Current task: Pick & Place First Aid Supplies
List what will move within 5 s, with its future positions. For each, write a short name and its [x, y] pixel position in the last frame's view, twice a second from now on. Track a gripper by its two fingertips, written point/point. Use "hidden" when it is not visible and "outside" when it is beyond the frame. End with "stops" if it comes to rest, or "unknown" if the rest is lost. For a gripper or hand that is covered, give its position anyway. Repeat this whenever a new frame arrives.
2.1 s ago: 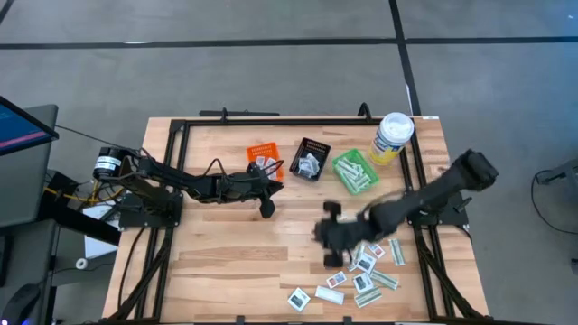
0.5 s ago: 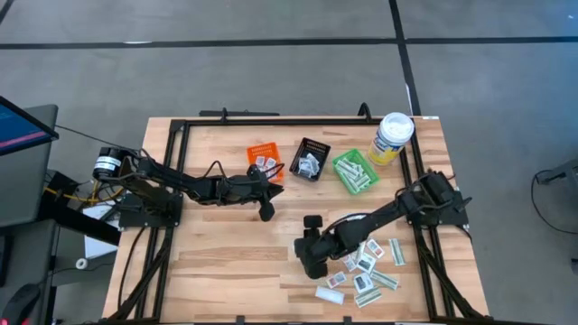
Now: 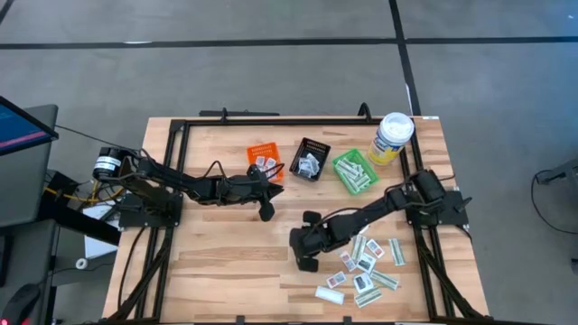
white packet with dark label: hidden hidden hidden hidden hidden hidden hidden hidden [287, 201] [287, 208] [287, 216]
robot's left gripper: [283, 188]/[283, 190] [283, 188]/[283, 190] [283, 188]/[283, 190] [284, 194]/[285, 197] [285, 194]/[285, 196] [283, 190]/[285, 194] [282, 184]/[285, 191] [284, 187]/[284, 188] [284, 197]/[284, 197] [282, 216]/[282, 216] [281, 221]/[281, 221]
robot's right gripper: [300, 244]/[300, 238] [307, 208]/[307, 207] [303, 178]/[304, 177] [290, 188]/[291, 188] [285, 191]/[285, 190] [287, 190]/[287, 189] [285, 186]/[286, 186] [285, 186]/[285, 186] [288, 192]/[291, 186] [292, 217]/[293, 208] [293, 224]/[292, 216]

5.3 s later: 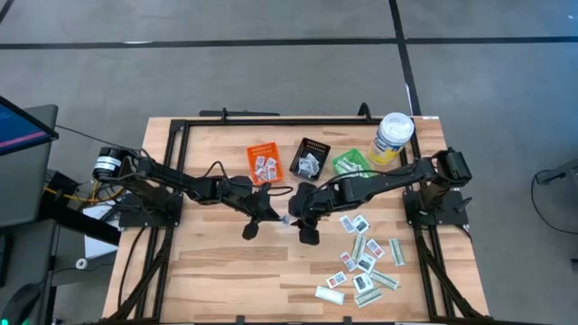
white packet with dark label: [287, 220] [288, 217] [289, 214] [290, 212] [290, 211] [290, 211] stops
robot's left gripper: [281, 220]/[281, 221] [281, 220]/[281, 220] [282, 212]/[282, 212] stops
robot's right gripper: [292, 226]/[292, 218] [289, 221]/[289, 213] [296, 218]/[296, 217] [302, 214]/[302, 213] [294, 219]/[295, 212] [303, 222]/[304, 209] [287, 218]/[286, 205] [285, 212]/[285, 210] [284, 214]/[284, 211] [284, 210]/[284, 205] [289, 210]/[289, 210]

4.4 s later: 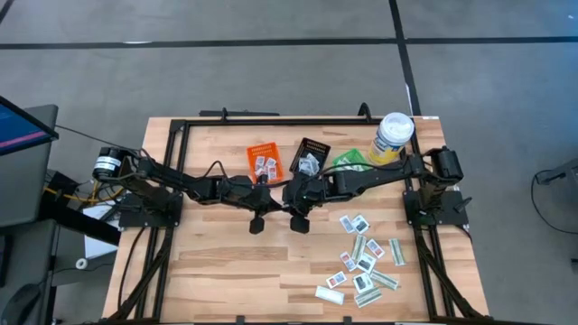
robot's right gripper: [284, 210]/[284, 204] [288, 210]/[288, 209] [298, 211]/[298, 211] [302, 190]/[302, 190] [303, 170]/[303, 170] [302, 193]/[302, 193] [302, 207]/[302, 202] [296, 209]/[297, 199] [295, 203]/[295, 203] [299, 200]/[299, 200] [311, 167]/[311, 167]

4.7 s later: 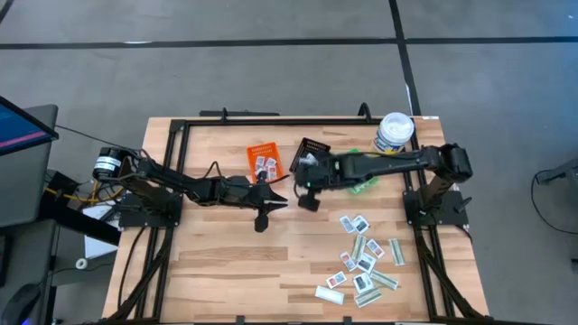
white packet with dark label: [359, 224] [359, 224] [359, 224] [359, 224] hidden [359, 224] [359, 224] [359, 224] hidden [310, 152] [308, 159]
robot's right gripper: [304, 182]/[304, 182] [311, 164]/[311, 163] [312, 165]/[313, 162] [319, 185]/[320, 181] [343, 226]/[343, 222] [363, 216]/[365, 213] [357, 216]/[359, 213] [359, 217]/[360, 216] [347, 215]/[347, 215] [313, 153]/[313, 153] [310, 153]/[312, 151]

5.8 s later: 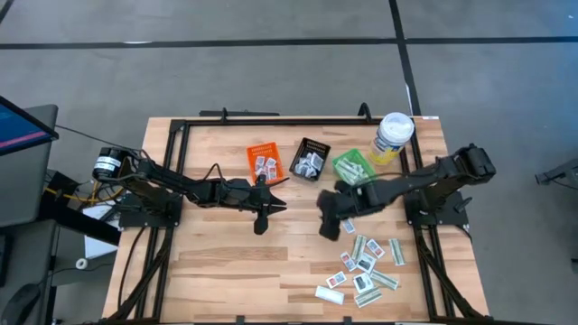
small red and blue printed packet: [347, 224] [346, 224] [345, 223] hidden hidden hidden hidden [284, 156] [274, 163] [270, 167] [269, 169]
robot's right gripper: [319, 215]/[322, 206] [344, 228]/[349, 222] [344, 227]/[350, 220] [348, 223]/[348, 223] [351, 193]/[351, 193] [360, 172]/[360, 172] [324, 173]/[324, 173] [284, 157]/[284, 157] [271, 161]/[272, 158] [277, 166]/[278, 163] [316, 208]/[317, 205]

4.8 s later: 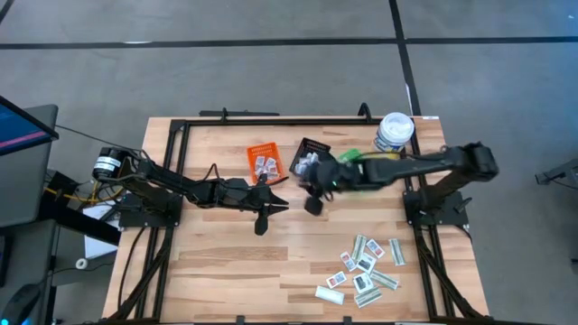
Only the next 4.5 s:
robot's left gripper: [288, 205]/[288, 208] [289, 204]/[289, 208] [289, 201]/[289, 205] [289, 199]/[290, 202] [289, 199]/[290, 202] [287, 228]/[286, 232] [296, 224]/[296, 227] [300, 223]/[300, 226] [300, 219]/[300, 222] [300, 219]/[300, 219]
robot's right gripper: [296, 183]/[297, 179] [334, 240]/[335, 237] [344, 260]/[346, 257] [345, 261]/[347, 259] [339, 258]/[339, 258] [325, 242]/[325, 242] [309, 225]/[309, 225] [303, 223]/[303, 223] stops

